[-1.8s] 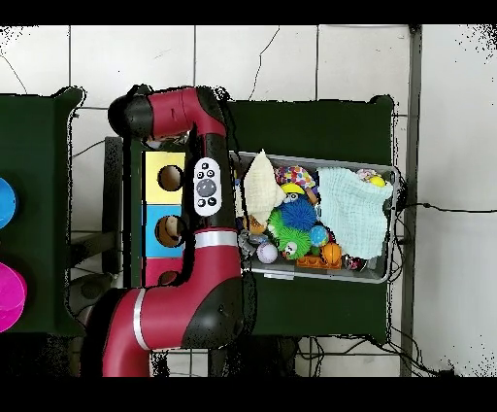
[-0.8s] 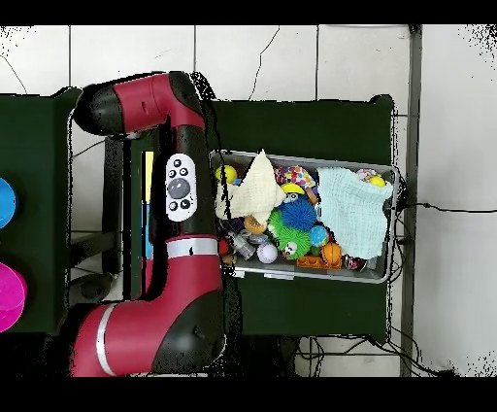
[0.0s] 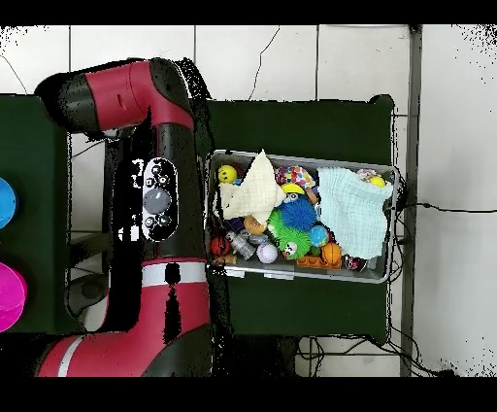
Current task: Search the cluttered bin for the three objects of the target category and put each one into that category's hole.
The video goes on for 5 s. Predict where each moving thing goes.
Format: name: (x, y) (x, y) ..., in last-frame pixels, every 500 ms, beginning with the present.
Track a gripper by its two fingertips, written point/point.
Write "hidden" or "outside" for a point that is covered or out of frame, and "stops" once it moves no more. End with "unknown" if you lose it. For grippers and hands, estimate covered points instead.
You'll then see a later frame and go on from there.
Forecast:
gripper: (157, 103)/(157, 103) (159, 111)/(159, 111) (157, 119)/(157, 119) (157, 133)/(157, 133) (164, 142)/(164, 142) (179, 152)/(179, 152) (188, 159)/(188, 159) (189, 166)/(189, 166) (179, 168)/(179, 168) (153, 170)/(153, 170) (154, 170)/(154, 170)

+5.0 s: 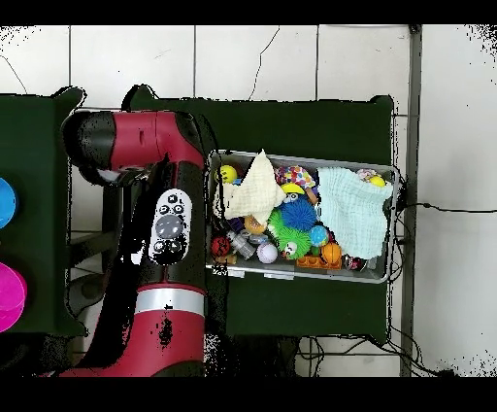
gripper: (154, 170)/(154, 170) (154, 170)/(154, 170) (165, 170)/(165, 170) (176, 177)/(176, 177) (178, 174)/(178, 174) (171, 176)/(171, 176) (173, 179)/(173, 179) (177, 176)/(177, 176) (174, 171)/(174, 171) stops

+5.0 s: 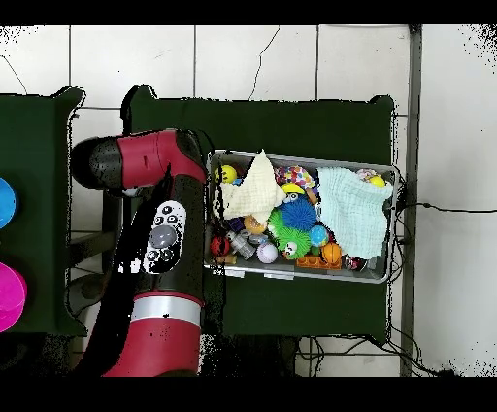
gripper: (174, 171)/(174, 171) (174, 173)/(174, 173) (167, 164)/(180, 172) (163, 156)/(177, 164) (164, 147)/(179, 156) (193, 142)/(208, 151) (240, 116)/(256, 124) (284, 95)/(299, 105) (292, 107)/(306, 116) (265, 114)/(279, 122) (263, 116)/(277, 124)

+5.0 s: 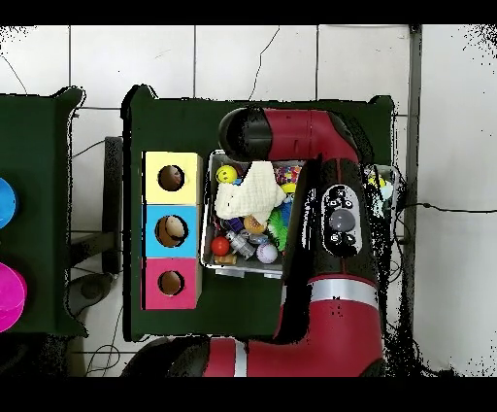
gripper: (262, 116)/(276, 124) (270, 123)/(285, 131) (275, 135)/(290, 142) (277, 149)/(291, 155) (285, 159)/(299, 163) (286, 161)/(300, 166) (286, 169)/(299, 173) (289, 174)/(289, 174) (288, 172)/(288, 172) (285, 161)/(285, 161) (282, 138)/(282, 138)

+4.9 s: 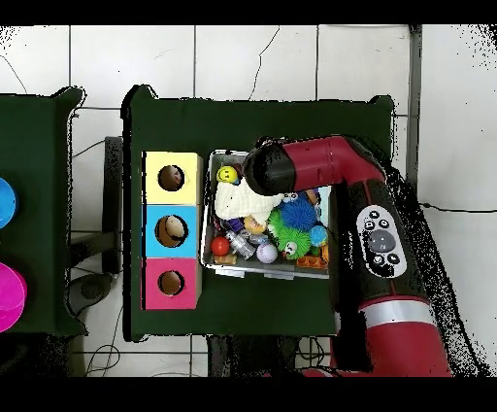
gripper: (284, 143)/(284, 143) (272, 131)/(272, 131) (249, 132)/(249, 132) (205, 132)/(205, 132) (169, 146)/(169, 146) (170, 153)/(170, 153) (187, 162)/(187, 162) (187, 170)/(187, 170) (180, 176)/(180, 176) (179, 176)/(179, 176) (176, 173)/(176, 173)

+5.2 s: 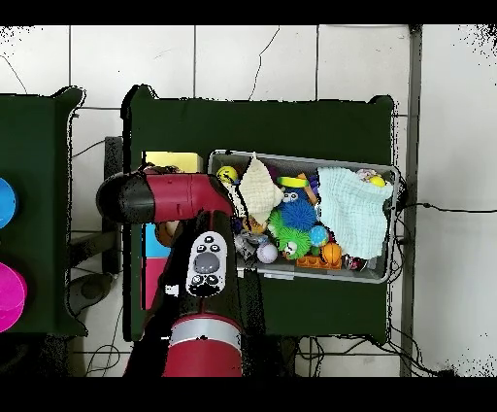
gripper: (172, 173)/(172, 173) (171, 176)/(171, 176) (171, 176)/(171, 176) (173, 178)/(173, 178) (174, 185)/(174, 185) (175, 185)/(175, 185) (168, 175)/(179, 181) (168, 183)/(181, 191) (168, 186)/(182, 196) (210, 164)/(225, 176) (274, 150)/(289, 163)

